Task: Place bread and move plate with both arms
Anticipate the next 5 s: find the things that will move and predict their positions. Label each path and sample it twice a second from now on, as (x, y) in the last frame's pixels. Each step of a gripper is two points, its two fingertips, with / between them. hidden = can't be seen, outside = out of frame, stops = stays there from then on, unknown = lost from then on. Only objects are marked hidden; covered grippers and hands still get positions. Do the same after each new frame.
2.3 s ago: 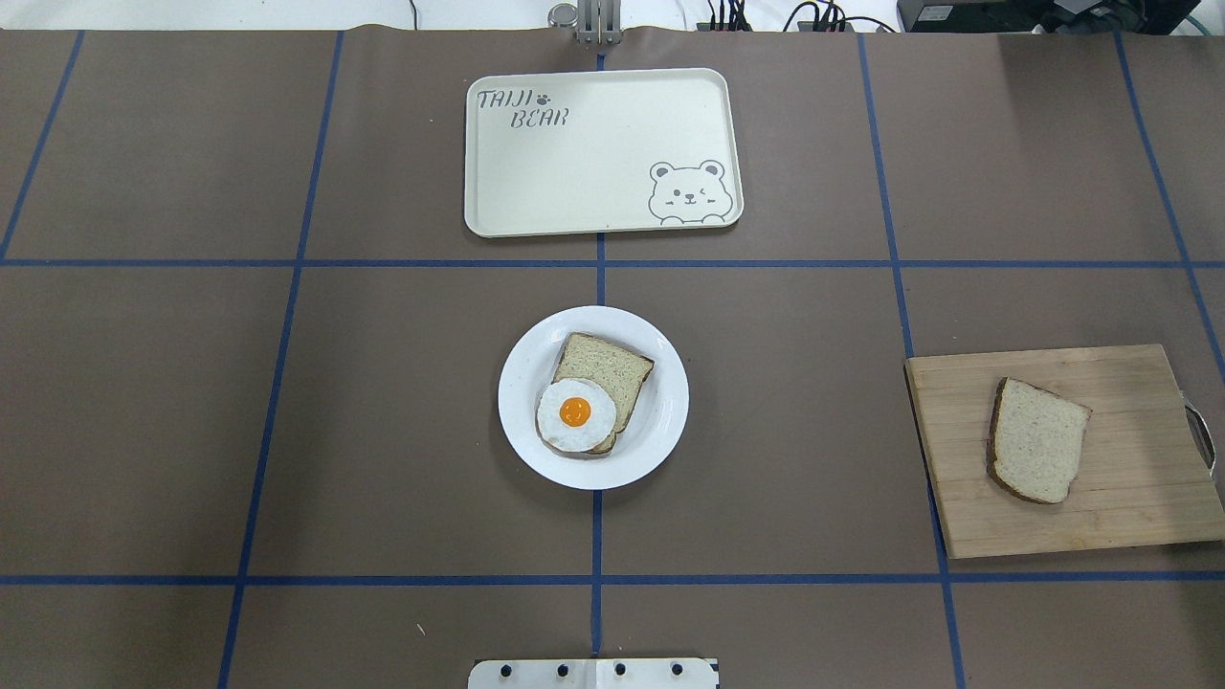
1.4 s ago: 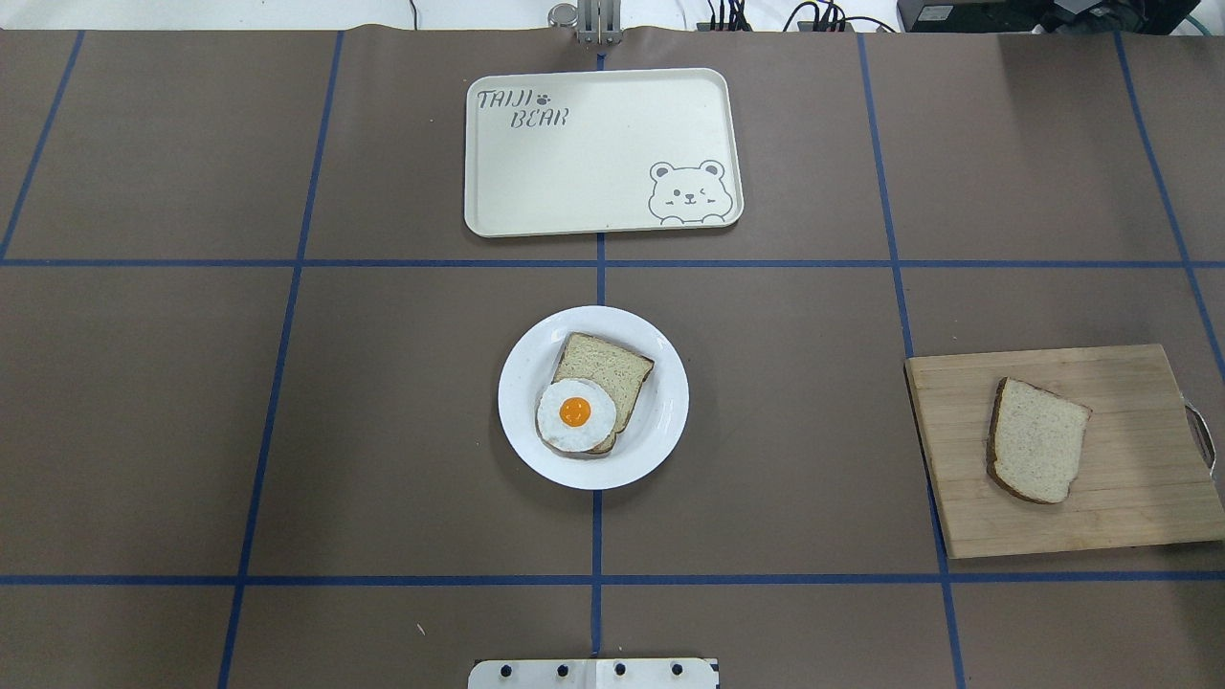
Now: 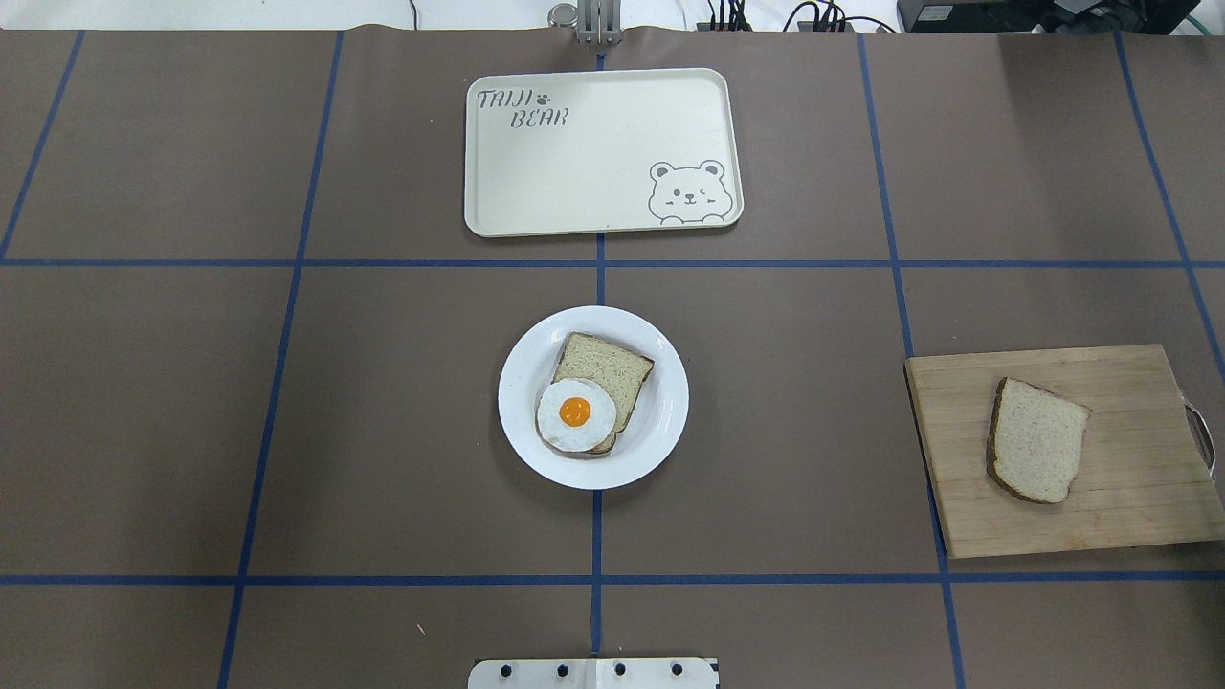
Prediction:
plain bread slice: (1039, 440) (1039, 440) (1039, 440) (1039, 440) (1039, 442) (1039, 443) (1039, 444) (1042, 439) (1009, 405) (903, 346) (743, 319)
robot's right gripper: outside (1129, 374)/(1193, 392) (1076, 406)/(1130, 422) (1065, 422)/(1110, 433) (1065, 428)/(1097, 435) (1061, 430)/(1087, 435) (1069, 433)/(1073, 434) (1083, 423)/(1086, 424) (1060, 385)/(1062, 386) (958, 311)/(960, 312) (784, 283)/(786, 284)

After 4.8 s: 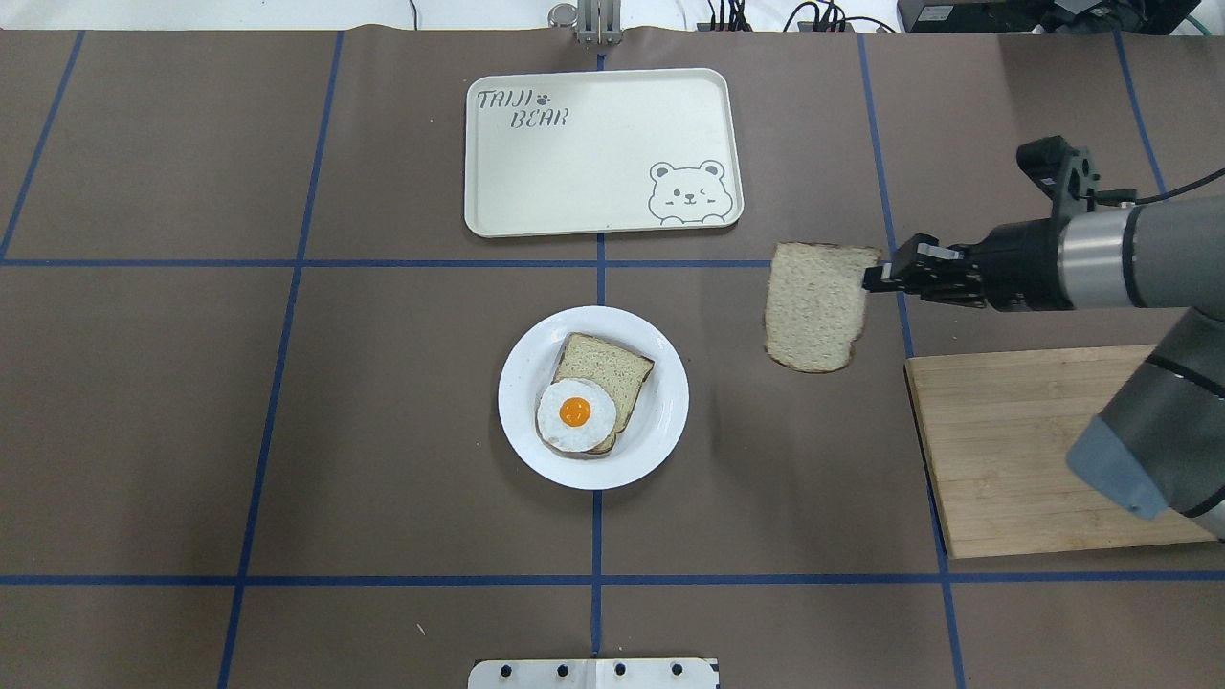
plain bread slice: (817, 306) (642, 337) (583, 357) (581, 370) (586, 373) stops
robot's left gripper: outside outside outside outside outside outside (79, 254)/(127, 262) (313, 327)/(363, 316) (437, 385)/(482, 362) (493, 403)/(525, 379) (506, 401)/(531, 383)
robot's right gripper: (864, 282)/(865, 283) (677, 310)/(678, 311) (605, 340)/(607, 341) (618, 356)/(619, 356) (632, 329)/(676, 341) (754, 245)/(821, 260) (1004, 220)/(1077, 216) outside outside outside outside

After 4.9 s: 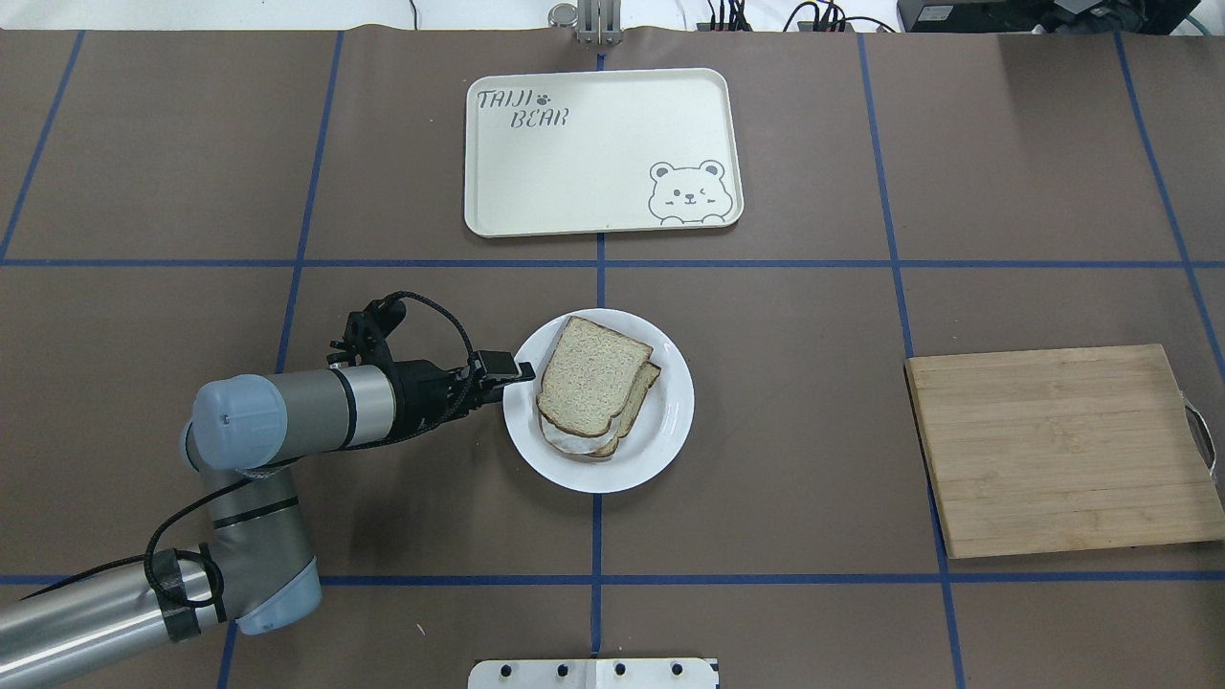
plain bread slice: (591, 377) (596, 377) (601, 377) (607, 376) (619, 371) (631, 366) (625, 304) (608, 212) (590, 121) stops
white round plate: (599, 400) (604, 401) (609, 401) (614, 401) (625, 396) (636, 390) (630, 327) (616, 232) (602, 137) stops
bread slice with fried egg: (601, 396) (606, 397) (611, 398) (616, 397) (627, 393) (637, 388) (631, 326) (617, 233) (602, 140) stops
robot's left gripper: (504, 402)/(529, 383) (513, 400)/(535, 384) (522, 400)/(532, 393) (526, 412)/(538, 404) (535, 424)/(546, 417) (554, 419)/(557, 417) (573, 375)/(575, 373) (572, 259)/(573, 256) (557, 177)/(558, 175) (559, 187)/(561, 184) (528, 231)/(564, 196)

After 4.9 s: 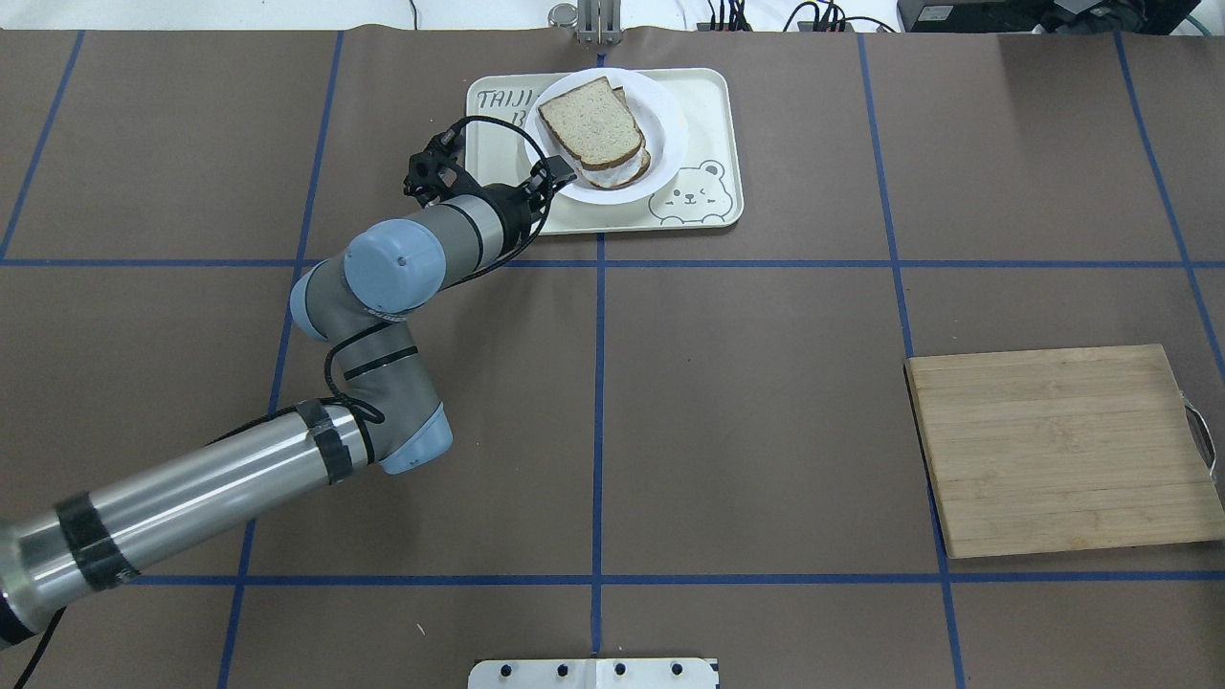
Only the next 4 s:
robot's left gripper: (537, 223)/(565, 192) (415, 236)/(469, 206) (90, 192)/(156, 202) outside outside outside outside outside outside

